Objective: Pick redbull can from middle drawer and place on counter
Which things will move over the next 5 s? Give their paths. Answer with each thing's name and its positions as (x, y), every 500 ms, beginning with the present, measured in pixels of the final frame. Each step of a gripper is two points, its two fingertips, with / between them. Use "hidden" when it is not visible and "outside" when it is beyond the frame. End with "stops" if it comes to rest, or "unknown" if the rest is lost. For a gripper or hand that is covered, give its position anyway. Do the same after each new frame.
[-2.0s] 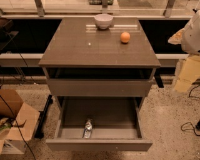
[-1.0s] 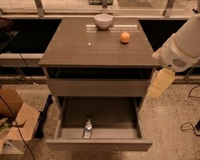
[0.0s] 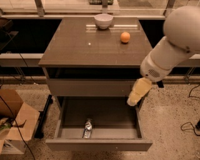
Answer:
gripper with yellow fingers: (131, 104)/(142, 71) (114, 109)/(130, 84) (104, 112)/(123, 93) (97, 114)/(119, 100) (96, 116)/(118, 103) (91, 117)/(116, 109) (87, 118)/(112, 116) (81, 120)/(108, 123) (79, 122)/(103, 129) (80, 126)/(97, 132) (82, 127)/(93, 131)

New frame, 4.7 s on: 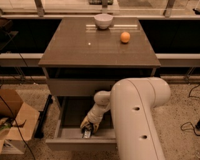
silver and blue Red Bull can: (88, 128) (88, 128) (93, 124) (101, 117) (115, 106) (128, 91) (136, 73) (142, 61) (139, 55) (125, 40) (114, 33)
gripper with yellow fingers: (81, 128)/(94, 132) (83, 127)/(93, 131) (88, 123)/(97, 126) (96, 115)/(104, 118) (110, 104)/(115, 105) (123, 90)/(127, 89) (130, 73)/(134, 71) (136, 61)/(139, 58) (132, 56)/(137, 53) (119, 42)/(123, 39) (108, 34)/(112, 32)

